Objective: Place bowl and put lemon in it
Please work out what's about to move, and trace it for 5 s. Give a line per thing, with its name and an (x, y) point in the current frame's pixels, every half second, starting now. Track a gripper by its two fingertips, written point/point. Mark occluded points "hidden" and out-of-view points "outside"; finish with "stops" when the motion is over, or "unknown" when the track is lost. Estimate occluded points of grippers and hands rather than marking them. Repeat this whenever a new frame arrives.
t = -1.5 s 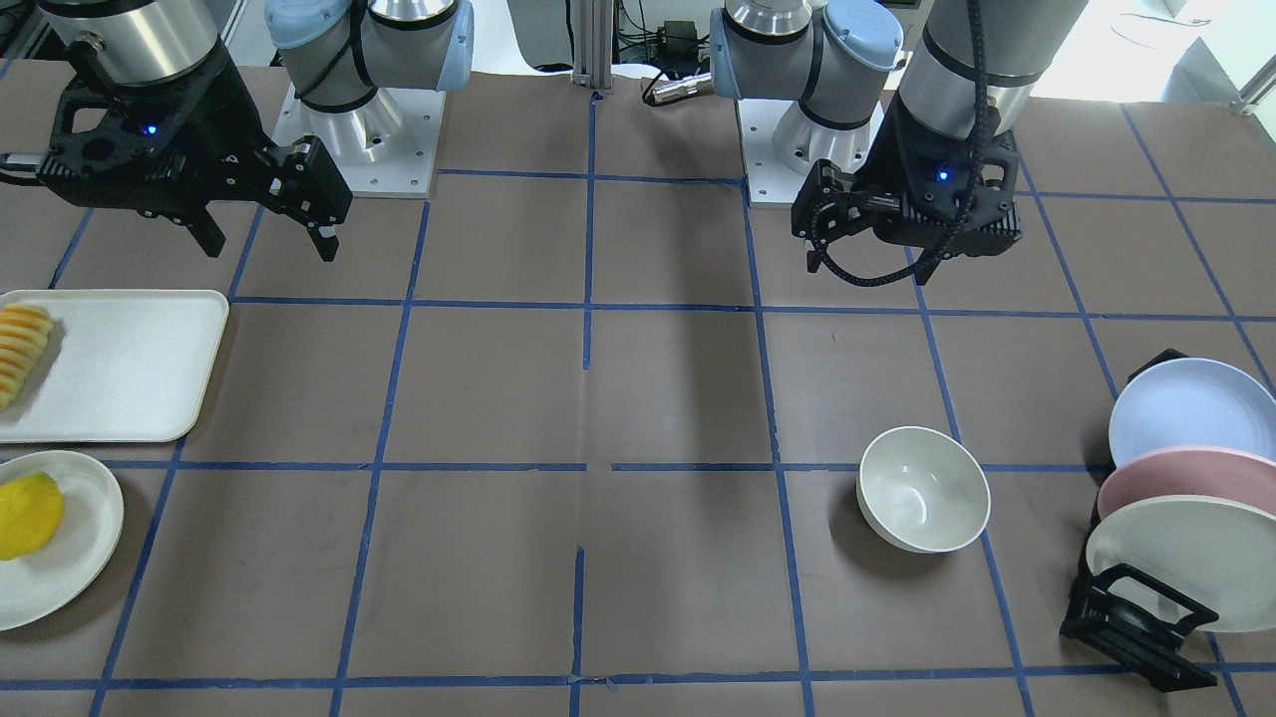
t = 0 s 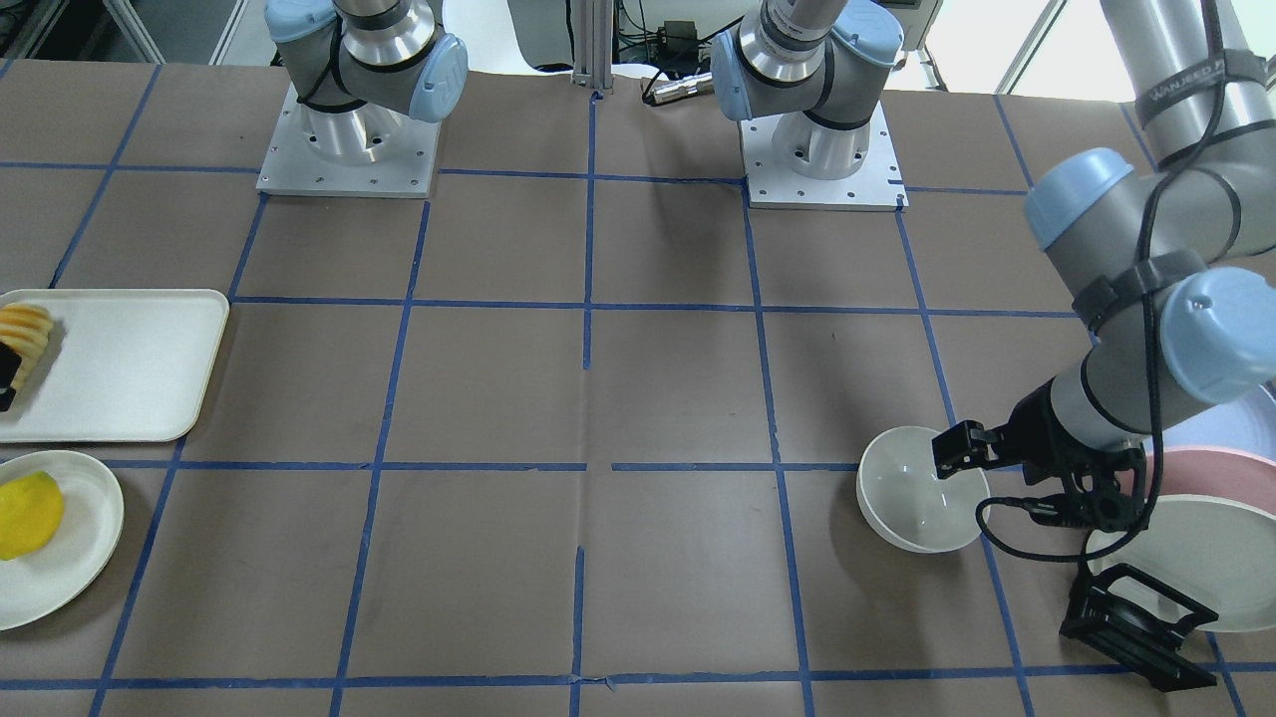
white bowl: (923, 490) (923, 490) (923, 490) (920, 490) (909, 484) (894, 476) (799, 473) (623, 476) (595, 475) stops
yellow lemon: (24, 516) (24, 516) (24, 516) (18, 517) hidden hidden hidden (142, 267) (187, 274) (240, 282) (307, 313)
robot's left gripper: (1020, 474)/(939, 468) (1018, 512)/(943, 505) (1010, 495)/(940, 489) (979, 492)/(939, 489) (959, 496)/(959, 496) (962, 490)/(962, 490) (846, 486)/(846, 486) (672, 485)/(672, 485) (631, 468)/(631, 468) (647, 473)/(647, 473) (659, 471)/(628, 471)
robot's right gripper: (11, 394)/outside (6, 477)/outside (62, 511)/outside (57, 510)/outside (30, 512)/outside outside outside (148, 265)/(79, 262) (301, 277)/(236, 269) (317, 282)/(252, 274) (320, 289)/(257, 281)

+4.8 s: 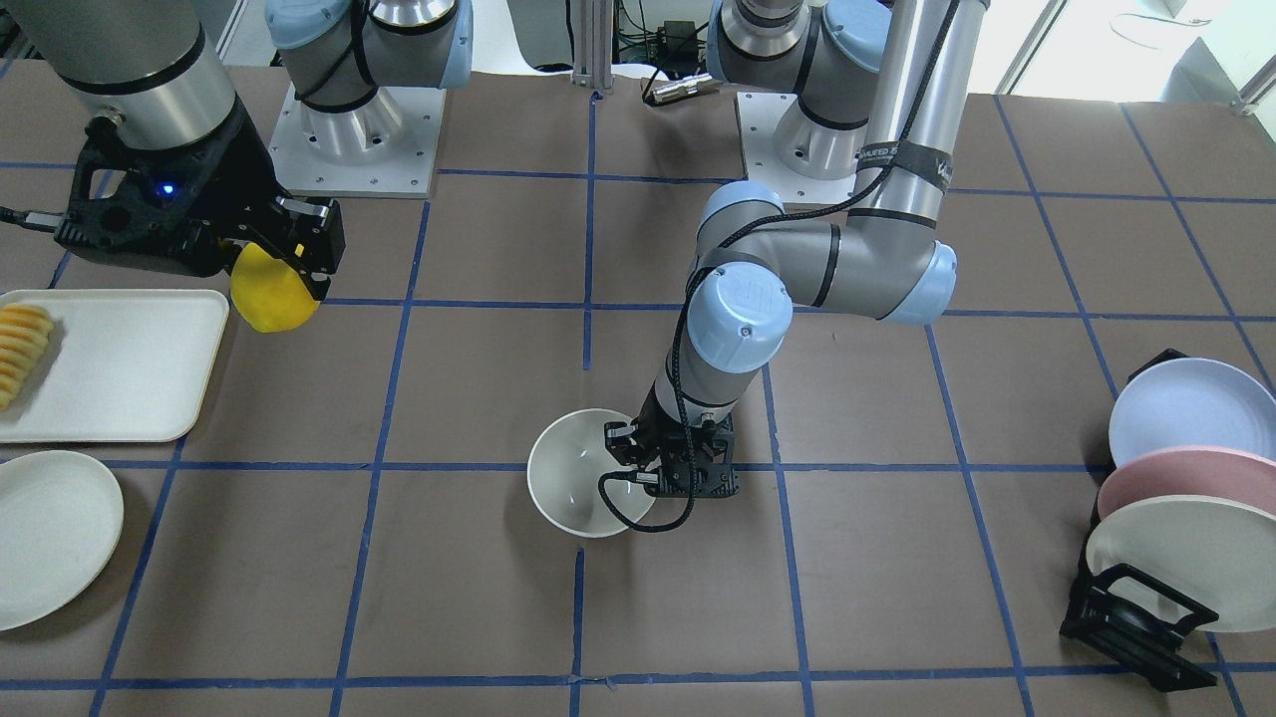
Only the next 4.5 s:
yellow lemon: (273, 287) (363, 356) (456, 423) (589, 455) (599, 476) stops
robot's left gripper: (649, 472)/(642, 472) (687, 469)/(624, 468) (816, 420)/(734, 415) (920, 289)/(826, 283) (927, 265)/(832, 258) (952, 269)/(851, 259) (951, 267)/(851, 258) (946, 267)/(847, 257) stops
robot's right gripper: (320, 288)/(256, 280) (328, 302)/(264, 295) (490, 411)/(433, 407) (612, 444)/(563, 443) (622, 463)/(576, 463) (622, 472)/(577, 472) (638, 456)/(562, 456) (614, 322)/(523, 322) (578, 235)/(480, 234) (435, 244)/(331, 232)

